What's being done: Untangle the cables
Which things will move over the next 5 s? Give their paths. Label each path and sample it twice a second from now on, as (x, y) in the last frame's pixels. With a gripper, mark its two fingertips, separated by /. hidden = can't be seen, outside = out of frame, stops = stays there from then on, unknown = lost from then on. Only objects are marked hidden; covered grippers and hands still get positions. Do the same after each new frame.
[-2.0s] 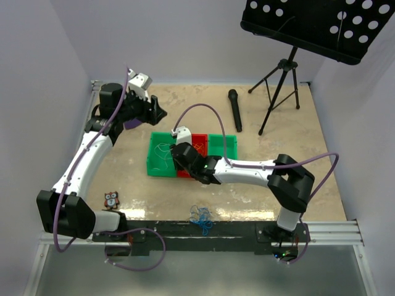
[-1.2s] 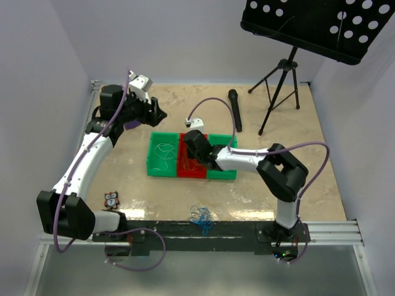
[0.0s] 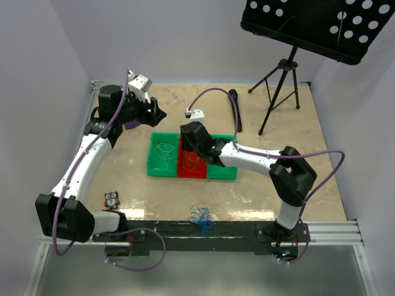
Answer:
yellow cable: (211, 215) (211, 215) (211, 215) (211, 215) (211, 215) (211, 214) (213, 198) (213, 184) (211, 170) (207, 158) (203, 159)
blue cable: (202, 220) (202, 220) (202, 220) (202, 220) (202, 220) (202, 218) (209, 201) (212, 198) (207, 195) (201, 185) (201, 186)
blue cable: (201, 218) (201, 218) (201, 218) (201, 218) (201, 218) (202, 217) (209, 202) (212, 199) (207, 197) (203, 188) (201, 187)
white cable: (204, 215) (204, 215) (204, 215) (204, 215) (204, 215) (204, 214) (211, 204) (214, 208) (211, 206) (207, 193) (204, 192)
robot's left gripper: (153, 106)/(166, 114) (153, 107)/(166, 115) (170, 124)/(178, 141) (203, 181)/(194, 204) (204, 209)/(201, 216) (203, 209)/(201, 214) (211, 194)/(211, 194) (214, 178)/(214, 178) (206, 162)/(206, 162) (203, 144)/(203, 144) (203, 149)/(203, 149)
robot's right gripper: (184, 140)/(191, 138) (187, 142)/(194, 141) (191, 139)/(204, 137) (222, 142)/(235, 143) (230, 145)/(243, 147) (232, 145)/(243, 147) (228, 146)/(240, 147) (219, 150)/(232, 148) (216, 158)/(228, 153) (208, 174)/(218, 167) (189, 179)/(199, 172)

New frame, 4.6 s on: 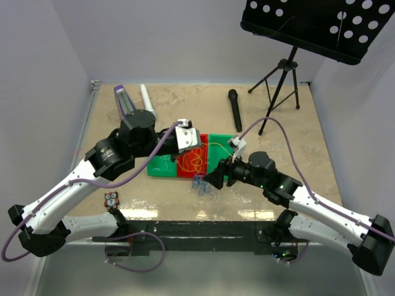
yellow cable: (207, 157) (202, 160) (211, 134) (193, 93) (203, 104) (200, 100) (194, 132) (193, 135) (192, 139) stops
blue cable: (201, 185) (201, 186) (192, 185) (194, 191) stops
blue cable: (202, 187) (201, 187) (192, 187) (194, 192) stops
white cable: (207, 193) (203, 192) (195, 193) (198, 197) stops
robot's left gripper: (203, 144)/(203, 144) (203, 148)/(203, 148) (202, 122)/(202, 122) (159, 53)/(159, 53) (195, 79)/(195, 79) (192, 78)/(192, 78) (190, 94)/(190, 94) (185, 96)/(185, 96) (184, 101)/(184, 101) (185, 109)/(185, 109) (182, 102)/(182, 102)
robot's right gripper: (204, 177)/(214, 170) (187, 179)/(196, 172) (185, 186)/(189, 184) (191, 201)/(199, 197) (199, 193)/(207, 189) (206, 191)/(215, 188) (215, 177)/(223, 177) stops

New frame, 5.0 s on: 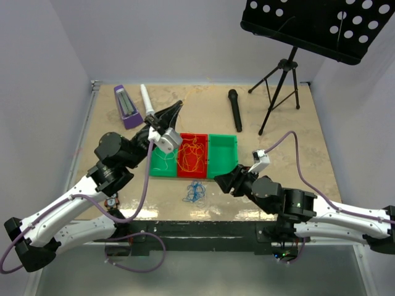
yellow cable: (190, 139) (192, 145) (194, 148) (195, 154) (191, 157) (190, 158) stops
robot's left gripper: (182, 102)/(182, 102) (189, 107)/(189, 107) (193, 109)/(193, 109) (198, 109)/(198, 109) (179, 115)/(179, 115) (180, 116)/(180, 116) (186, 112)/(186, 112) (181, 112)/(181, 112) (186, 126)/(186, 126) (187, 135)/(187, 135) (190, 144)/(190, 144)
robot's right gripper: (215, 177)/(224, 177) (219, 176)/(228, 176) (220, 176)/(229, 176) (220, 176)/(229, 177) (220, 176)/(229, 177) (204, 170)/(208, 170) (181, 152)/(181, 152) (186, 156)/(186, 156) (185, 154)/(185, 154) (188, 152)/(188, 152) (189, 155)/(189, 155)

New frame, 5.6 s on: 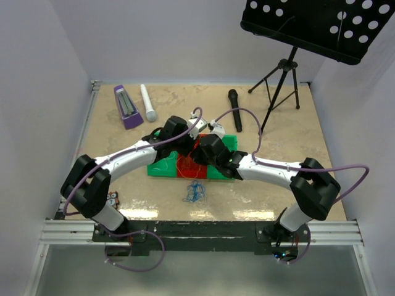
yellow cable: (189, 163) (189, 162) (189, 162) (189, 162) (190, 162) (190, 160) (191, 159) (191, 158) stops
robot's left gripper: (191, 146)/(193, 149) (181, 113)/(198, 127) (174, 99)/(190, 114) (173, 98)/(188, 113) (157, 89)/(173, 105) (153, 90)/(170, 105) (152, 92)/(169, 106) (151, 93)/(168, 106) (151, 94)/(168, 107) (154, 99)/(169, 112) (153, 105)/(168, 118)
robot's right gripper: (192, 154)/(192, 154) (193, 155)/(193, 155) (189, 153)/(189, 153) (187, 136)/(188, 136) (174, 163)/(186, 158) (179, 176)/(185, 172) (182, 172)/(183, 172) (185, 160)/(185, 160) (189, 150)/(189, 150) (186, 156)/(186, 156) (181, 153)/(188, 151)

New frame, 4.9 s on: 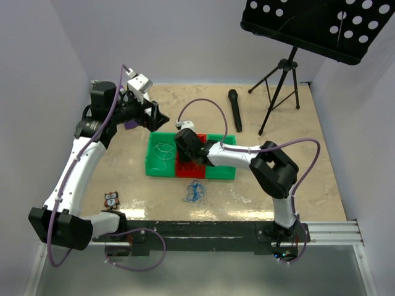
blue cable: (194, 192) (194, 192) (194, 192) (194, 192) (194, 192) (195, 191) (199, 191) (204, 191) (201, 189) (202, 182) (205, 173)
blue cable: (194, 193) (194, 193) (194, 193) (194, 193) (194, 193) (195, 193) (198, 194) (203, 198) (200, 199) (201, 194) (203, 191)
white cable: (199, 198) (199, 198) (199, 198) (199, 198) (199, 198) (200, 198) (202, 198) (206, 201) (213, 217) stops
robot's left gripper: (153, 105)/(169, 118) (153, 105)/(168, 118) (174, 127)/(183, 149) (192, 178)/(192, 197) (200, 182)/(199, 189) (201, 187)/(200, 189) (204, 178)/(204, 178) (206, 161)/(206, 161) (198, 153)/(198, 153) (202, 143)/(202, 143) (208, 133)/(208, 133)
robot's right gripper: (182, 155)/(188, 153) (180, 143)/(187, 142) (199, 146)/(204, 145) (218, 152)/(223, 152) (222, 155)/(224, 155) (225, 155)/(226, 155) (217, 163)/(225, 162) (209, 170)/(216, 167) (215, 168)/(221, 164) (208, 168)/(214, 163) (191, 174)/(194, 170)

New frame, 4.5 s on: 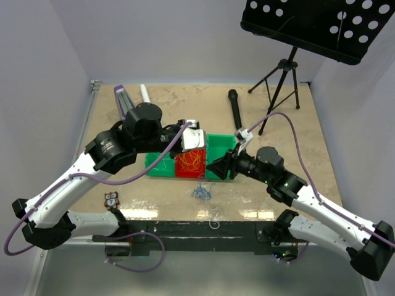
blue cable: (202, 182) (205, 173) (201, 151) (193, 121) (178, 96) (137, 93) (182, 107) (210, 117) (209, 126) (210, 127) (215, 124)
blue cable: (201, 194) (204, 191) (198, 215) (204, 207) (193, 205) stops
robot's left gripper: (203, 142)/(203, 142) (209, 130)/(209, 130) (196, 79)/(196, 79) (166, 35)/(166, 35) outside outside (160, 31)/(160, 31) (203, 63)/(203, 63) (219, 80)/(219, 80) (221, 80)/(221, 80) (212, 72)/(212, 72)
robot's right gripper: (206, 166)/(213, 161) (188, 178)/(191, 176) (192, 194)/(196, 191) (193, 193)/(199, 189) (200, 196)/(200, 196) (196, 192)/(201, 189) (211, 157)/(218, 157) (252, 138)/(258, 143) (260, 139)/(266, 144) stops

